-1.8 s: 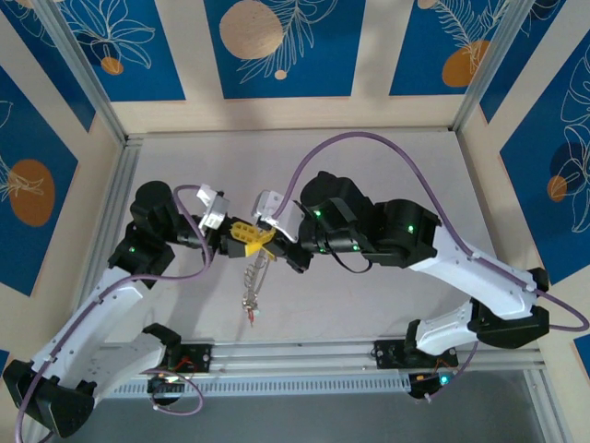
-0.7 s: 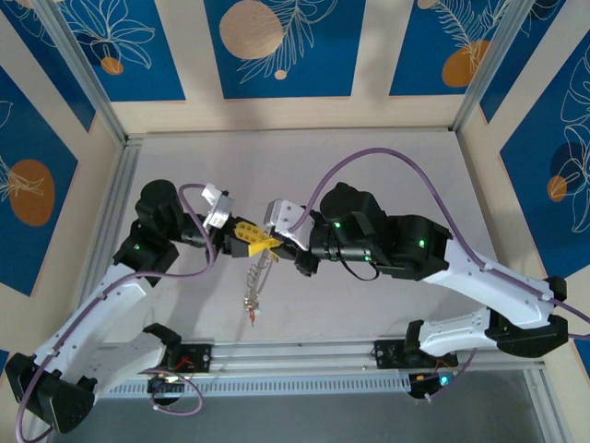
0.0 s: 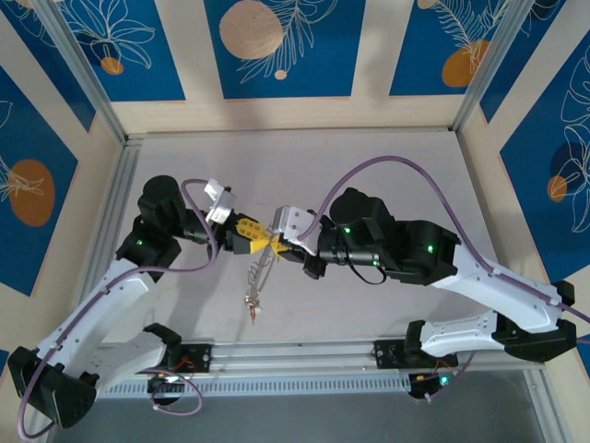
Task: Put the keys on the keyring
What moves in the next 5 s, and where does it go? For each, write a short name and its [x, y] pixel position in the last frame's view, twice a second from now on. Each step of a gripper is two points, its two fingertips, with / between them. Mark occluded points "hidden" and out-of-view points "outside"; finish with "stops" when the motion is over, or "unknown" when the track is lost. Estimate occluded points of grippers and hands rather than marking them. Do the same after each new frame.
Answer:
large metal keyring with small rings: [263, 261] [264, 258] [267, 248] [268, 242] [267, 239] [263, 238] [266, 238] [280, 237] [281, 242] [279, 247] [278, 251]
key with red tag: [253, 314] [250, 306] [255, 299] [256, 296] [255, 296] [246, 290] [251, 290] [269, 290] [269, 295] [269, 301] [272, 300]
key with pale green tag: [257, 309] [256, 303] [261, 295] [259, 294] [252, 296] [254, 286] [260, 288] [277, 287] [276, 293] stops
key with yellow tag: [275, 250] [276, 246] [275, 239] [276, 234] [278, 230] [277, 232] [282, 234] [292, 229] [292, 233] [288, 240] [287, 243]
robot's left gripper: [268, 238]/[268, 238] [270, 234]/[270, 234] [271, 225]/[271, 225] [270, 219]/[270, 219] [270, 213]/[270, 213] [269, 214]/[269, 215] [268, 212]/[268, 212] [270, 205]/[269, 216] [269, 214]/[270, 226] [280, 231]/[279, 242] [279, 232]/[278, 243]
robot's right gripper: [274, 245]/[274, 245] [275, 244]/[275, 243] [277, 258]/[280, 246] [291, 233]/[296, 222] [276, 229]/[279, 221] [278, 222]/[282, 211] [272, 215]/[272, 215] [287, 216]/[287, 216] [289, 224]/[290, 224] [288, 234]/[288, 233] [287, 236]/[287, 236]

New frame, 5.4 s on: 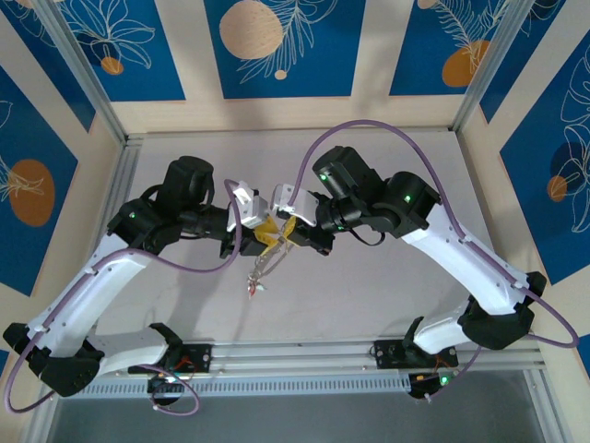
large metal keyring with small rings: [273, 249] [274, 252] [279, 255] [280, 255] [280, 253] [287, 258] [287, 259] [286, 258] [286, 256] [286, 253] [282, 254]
key with red tag: [252, 291] [254, 299] [275, 306] [274, 307] [266, 307] [285, 311] [300, 313] [293, 313] [291, 311] [292, 308] [279, 309]
key with pale green tag: [260, 287] [261, 298] [273, 303] [274, 304] [271, 305] [282, 307] [293, 311] [287, 310] [290, 309] [298, 308] [285, 307]
robot's left gripper: [277, 232]/[277, 243] [277, 230]/[277, 241] [281, 228]/[280, 239] [282, 232]/[282, 239] [284, 238]/[284, 238] [287, 241]/[287, 241] [283, 240]/[283, 240] [284, 240]/[284, 241] [284, 237]/[284, 237] [285, 233]/[285, 233] [286, 231]/[286, 232]
robot's right gripper: [286, 235]/[286, 235] [287, 237]/[287, 236] [286, 240]/[286, 239] [288, 239]/[288, 238] [290, 238]/[290, 237] [296, 243]/[300, 228] [294, 244]/[297, 233] [295, 246]/[295, 245] [290, 241]/[290, 240] [290, 241]/[292, 233] [296, 235]/[299, 223]

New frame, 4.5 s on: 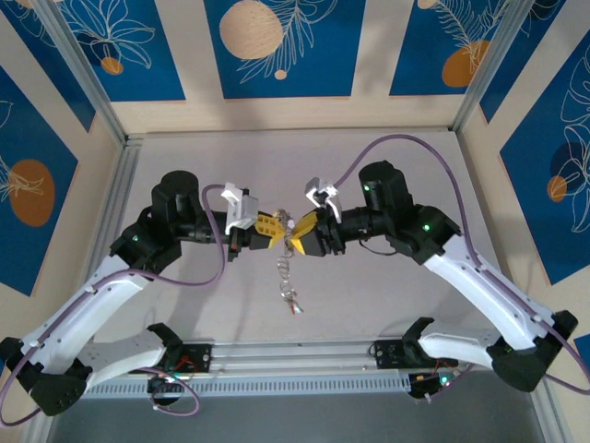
key with red tag: [292, 308] [279, 309] [266, 309] [261, 307] [262, 304] [263, 301] [271, 306] [280, 309] [286, 311] [285, 315] [276, 314]
key with pale green tag: [298, 308] [285, 307] [272, 306] [267, 304] [268, 300] [269, 297] [277, 305] [287, 313] [291, 317] [280, 318] [271, 312]
robot's left gripper: [285, 233]/[285, 233] [286, 231]/[286, 232] [284, 230]/[284, 230] [282, 229]/[282, 229] [283, 229]/[283, 229] [284, 226]/[284, 227] [276, 222]/[278, 238] [281, 231]/[282, 246] [279, 230]/[280, 246] [282, 231]/[283, 242] [282, 234]/[283, 246]
robot's right gripper: [291, 241]/[293, 233] [296, 235]/[298, 223] [292, 237]/[293, 225] [289, 241]/[291, 224] [286, 235]/[287, 226] [288, 230]/[288, 230] [291, 235]/[291, 235] [286, 238]/[286, 237] [285, 246]/[285, 246] stops

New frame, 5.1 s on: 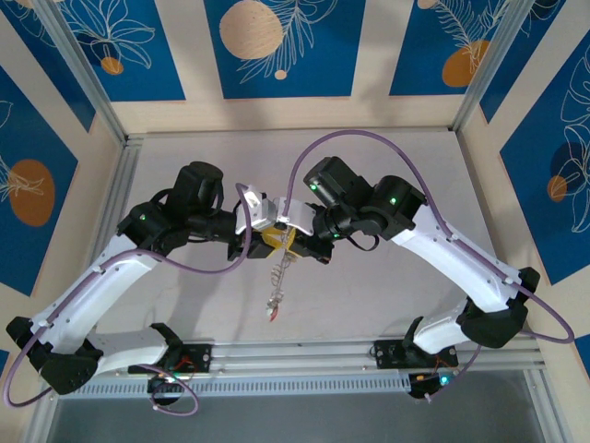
key with red tag: [274, 314] [291, 309] [286, 314] [288, 312] [279, 312] [284, 313] [276, 311] [276, 305] [295, 305] [275, 311] [279, 312]
key with pale green tag: [269, 311] [290, 308] [295, 317] [292, 317] [279, 307] [281, 309] [285, 310] [267, 303] [285, 304] [271, 311] [277, 309]
robot's right gripper: [290, 247]/[290, 247] [288, 243]/[288, 243] [287, 242]/[287, 241] [286, 243]/[286, 242] [285, 246]/[285, 240] [289, 245]/[290, 239] [286, 243]/[286, 242] [290, 239]/[292, 230] [294, 227]/[296, 220] [286, 236]/[287, 228] [286, 240]/[287, 229]

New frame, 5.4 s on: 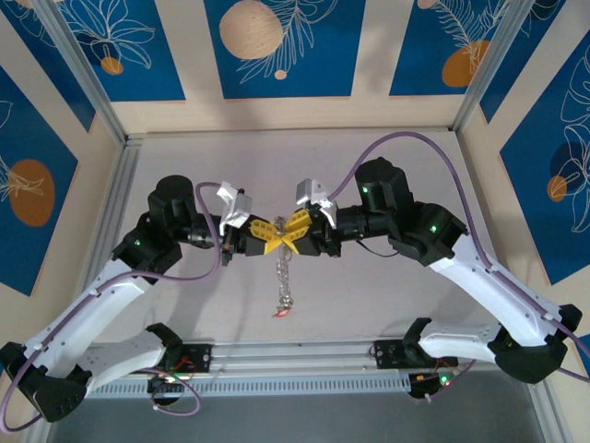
large metal keyring with small rings: [283, 258] [283, 256] [282, 254] [279, 255] [280, 257] [279, 259] [277, 260] [280, 258] [281, 255] [276, 248] [275, 254]
key with red tag: [281, 313] [278, 307] [275, 301] [284, 308] [285, 309] [281, 311] [277, 314] [281, 313] [283, 308] [273, 297] [268, 306]
key with pale green tag: [281, 308] [282, 307] [283, 305] [289, 306] [284, 307] [278, 309] [275, 310] [280, 310] [282, 306] [274, 295] [275, 309]
robot's left gripper: [281, 240]/[281, 240] [279, 233]/[279, 238] [271, 226]/[272, 240] [276, 230]/[277, 241] [279, 238]/[279, 242] [277, 239]/[278, 240] [279, 240]/[279, 240] [281, 236]/[281, 236] [281, 233]/[281, 233] [273, 222]/[275, 238] [275, 224]/[277, 238]

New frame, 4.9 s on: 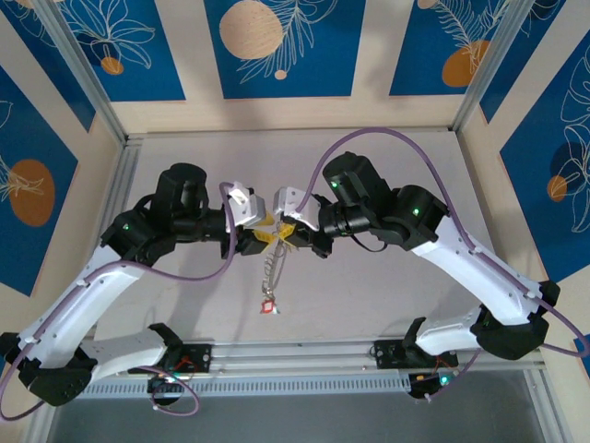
key with pale green tag: [274, 309] [278, 306] [283, 303] [283, 305] [279, 310] [274, 314] [257, 310] [257, 310] [259, 311] stops
robot's left gripper: [274, 223]/[276, 238] [278, 238]/[278, 238] [278, 236]/[278, 236] [276, 239]/[277, 239] [277, 239]/[277, 239] [275, 238]/[275, 239] [275, 238]/[275, 238] [276, 238]/[276, 238] [273, 237]/[273, 237] [271, 241]/[271, 241] [270, 242]/[270, 242]

